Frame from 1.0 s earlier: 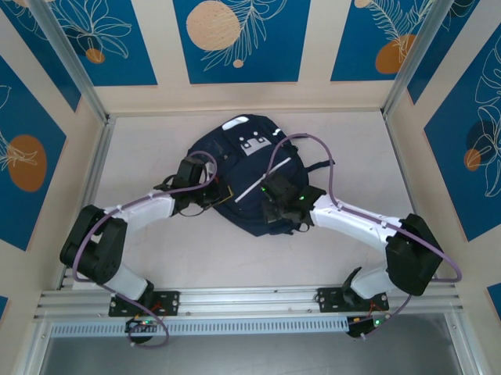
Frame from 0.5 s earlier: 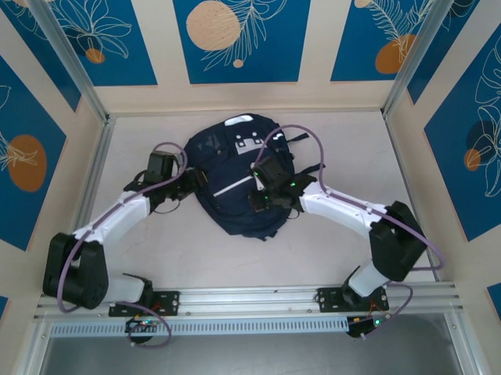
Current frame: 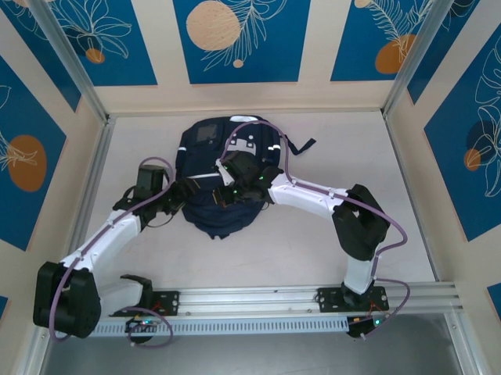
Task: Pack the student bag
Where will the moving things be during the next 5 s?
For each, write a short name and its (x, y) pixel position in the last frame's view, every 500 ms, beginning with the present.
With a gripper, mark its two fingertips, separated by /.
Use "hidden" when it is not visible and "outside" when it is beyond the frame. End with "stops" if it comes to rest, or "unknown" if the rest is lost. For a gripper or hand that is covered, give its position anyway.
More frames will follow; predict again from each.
left gripper: (197, 190)/(200, 187) (196, 195)/(202, 185) (197, 194)/(200, 191) (196, 195)/(199, 192) (196, 196)/(199, 193) (178, 196)/(190, 191) (146, 197)/(174, 189) (114, 198)/(159, 186) (124, 191)/(167, 186) (130, 185)/(172, 184) (133, 184)/(174, 184)
right gripper: (221, 207)/(217, 204) (221, 207)/(216, 203) (239, 209)/(235, 205) (256, 201)/(252, 196) (261, 188)/(257, 184) (276, 183)/(283, 182) (301, 178)/(325, 181) (326, 174)/(368, 180) (317, 178)/(359, 180) (313, 177)/(358, 178) (314, 175)/(358, 177)

